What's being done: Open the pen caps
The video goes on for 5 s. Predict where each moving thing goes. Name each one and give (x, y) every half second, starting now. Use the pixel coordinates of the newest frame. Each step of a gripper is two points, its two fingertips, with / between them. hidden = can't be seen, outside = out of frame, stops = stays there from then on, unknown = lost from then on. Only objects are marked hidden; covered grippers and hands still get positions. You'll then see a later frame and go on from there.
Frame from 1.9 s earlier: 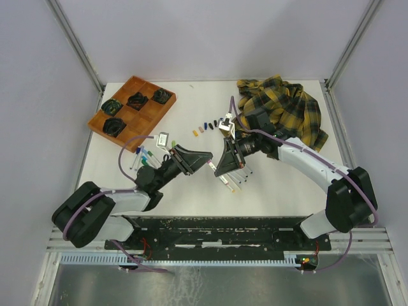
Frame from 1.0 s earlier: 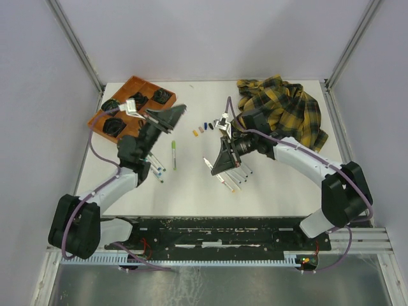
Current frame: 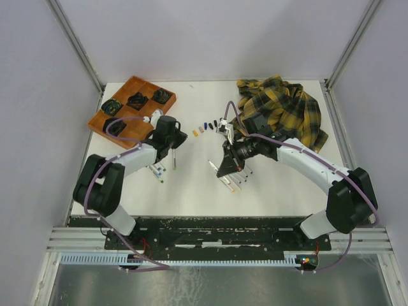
white pen with pink end: (218, 172) (218, 172) (218, 172) (218, 173) (218, 180) (218, 186) stops
robot's left gripper: (185, 136)/(185, 136) (189, 136)/(189, 136) (188, 137)/(192, 135) (188, 137)/(192, 135) (182, 131)/(186, 129) (168, 148)/(175, 145) (165, 157)/(172, 155) (165, 157)/(172, 155) (166, 163)/(173, 160) (169, 162)/(177, 159) (167, 156)/(176, 154)
robot's right gripper: (218, 174)/(218, 174) (218, 174)/(218, 174) (218, 173)/(218, 173) (218, 173)/(218, 173) (218, 181)/(218, 181) (218, 187)/(218, 187) (220, 188)/(221, 188) (217, 189)/(221, 187) (216, 187)/(220, 184) (216, 176)/(220, 172) (222, 177)/(224, 174)

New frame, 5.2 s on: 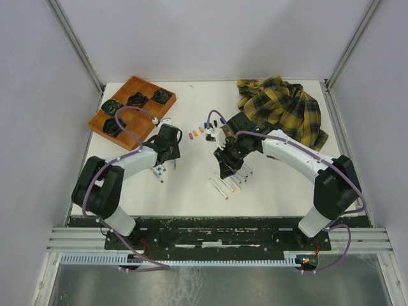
white pen with lime green end: (174, 156) (175, 154) (177, 152) (192, 151) (205, 152) (211, 151) (213, 151) (214, 156) (217, 162) (215, 162) (212, 161)
lime green pen cap: hidden hidden hidden (191, 137) (203, 137) (208, 137) (209, 137) (209, 141) (210, 147) (207, 148) (203, 147)
robot's left gripper: (168, 154)/(176, 153) (173, 155)/(174, 154) (175, 153)/(175, 153) (192, 152)/(192, 152) (206, 151)/(206, 151) (213, 153)/(213, 153) (214, 153)/(214, 153) (207, 150)/(212, 154) (217, 154)/(219, 156) (218, 155)/(218, 155) (214, 150)/(214, 150)
robot's right gripper: (221, 177)/(223, 173) (221, 177)/(223, 174) (219, 175)/(221, 172) (220, 170)/(221, 166) (216, 168)/(216, 164) (213, 164)/(213, 161) (212, 164)/(212, 163) (214, 167)/(214, 167) (218, 172)/(218, 172) (215, 170)/(215, 168) (211, 166)/(211, 165)

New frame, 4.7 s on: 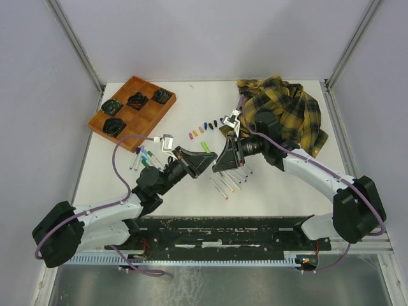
lime green pen cap: (205, 147) (202, 147) (204, 151) (206, 153) (199, 143) (177, 114) (176, 138) (183, 140) (187, 137) stops
robot's left gripper: (216, 154)/(216, 154) (212, 150)/(214, 152) (202, 145)/(205, 146) (208, 147)/(210, 147) (204, 143)/(204, 143) (166, 92)/(166, 92) (176, 135)/(176, 135) (182, 138)/(182, 138) (185, 137)/(187, 137) stops

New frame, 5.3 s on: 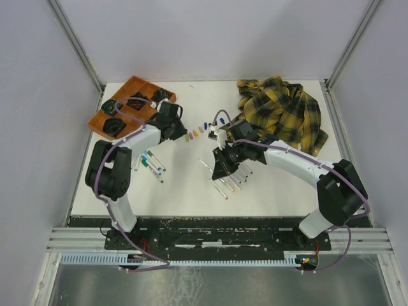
white pen with lime green end: (211, 170) (210, 185) (213, 191) stops
robot's left gripper: (183, 134)/(186, 132) (162, 148)/(170, 145) (151, 158)/(159, 154) (150, 160)/(158, 156) (151, 160)/(159, 156) (156, 165)/(165, 162) (161, 167)/(171, 162) (155, 159)/(165, 154) (155, 157)/(161, 154) (155, 158)/(160, 156) (152, 156)/(157, 153)
robot's right gripper: (213, 178)/(214, 177) (212, 191)/(213, 190) (216, 197)/(217, 196) (216, 197)/(219, 195) (215, 196)/(218, 194) (208, 185)/(212, 182) (219, 179)/(224, 170) (219, 182)/(224, 166) stops

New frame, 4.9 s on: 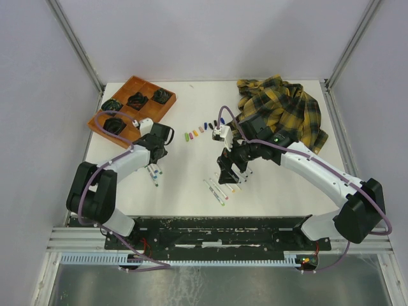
white pen with dark green end: (156, 161) (156, 161) (157, 161) (157, 160) (157, 160) (158, 159) (164, 156) (184, 156) (203, 156) (209, 157) (210, 158)
dark green pen cap: hidden hidden hidden hidden hidden hidden hidden (182, 143) (201, 143) (207, 144) (208, 144)
robot's left gripper: (152, 155)/(158, 152) (151, 161)/(156, 159) (153, 159)/(156, 158) (151, 159)/(155, 157) (154, 161)/(157, 160) (157, 159)/(158, 159) (162, 156)/(162, 156) (186, 155)/(186, 155) (204, 155)/(204, 155) (210, 156)/(210, 156) (210, 157)/(211, 157)
robot's right gripper: (219, 181)/(225, 164) (219, 181)/(225, 164) (219, 181)/(225, 164) (219, 181)/(225, 164) (219, 181)/(225, 164) (219, 181)/(225, 164) (216, 184)/(221, 168) (207, 185)/(212, 176) (205, 175)/(209, 168) (207, 170)/(209, 167) (208, 169)/(208, 169)

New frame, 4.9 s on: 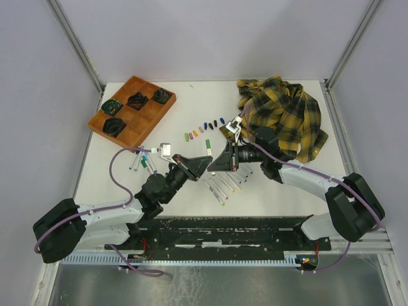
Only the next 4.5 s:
white pen with dark green end: (210, 157) (209, 159) (212, 167) (214, 171) (215, 169) (212, 167) (211, 175) (215, 177) stops
dark green pen cap: (208, 144) (205, 146) (206, 153) (208, 158) (210, 157) (207, 155) (182, 123) hidden hidden hidden
robot's left gripper: (211, 156)/(211, 156) (198, 156)/(207, 158) (203, 150)/(210, 152) (212, 153)/(213, 154) (214, 152)/(214, 152) (211, 150)/(211, 150) (173, 105)/(173, 105) (176, 134)/(176, 134) (178, 139)/(178, 139) (180, 140)/(180, 140)
robot's right gripper: (208, 169)/(208, 169) (209, 170)/(209, 170) (213, 177)/(213, 177) (214, 179)/(214, 179) (211, 176)/(211, 174) (209, 172)/(209, 172) (205, 181)/(205, 181) (212, 177)/(212, 177) stops

